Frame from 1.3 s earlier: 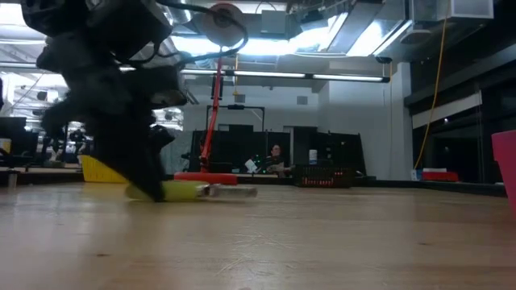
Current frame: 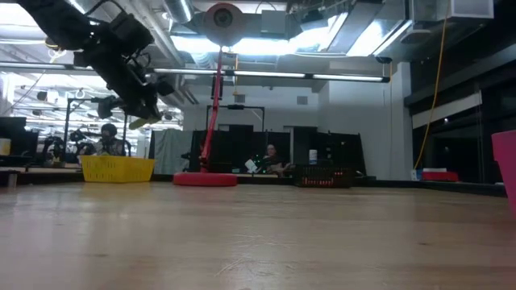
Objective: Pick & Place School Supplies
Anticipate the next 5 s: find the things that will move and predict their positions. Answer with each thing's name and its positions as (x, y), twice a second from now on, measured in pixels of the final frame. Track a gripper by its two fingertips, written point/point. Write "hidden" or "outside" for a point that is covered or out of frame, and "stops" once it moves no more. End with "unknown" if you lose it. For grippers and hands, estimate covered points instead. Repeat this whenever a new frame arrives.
yellow-green utility knife: (144, 122) (125, 135) (113, 150) (112, 156) stops
robot's left gripper: (158, 121)/(160, 120) (135, 137)/(137, 136) (122, 153)/(126, 153) (119, 159)/(125, 158) (138, 142)/(148, 139) (199, 109)/(198, 103) (230, 30)/(229, 26) (178, 28)/(177, 26) (149, 51)/(149, 50) (136, 95)/(136, 95) (138, 103)/(137, 102)

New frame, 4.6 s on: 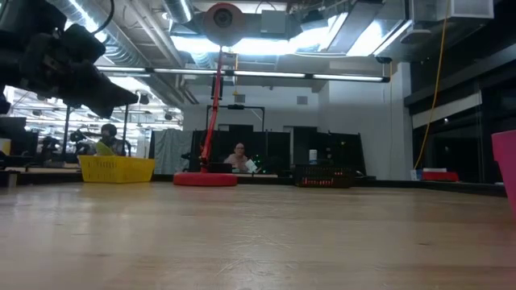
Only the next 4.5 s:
robot's right gripper: outside outside outside outside outside (441, 32)/(428, 42) (427, 43)/(417, 52) stops

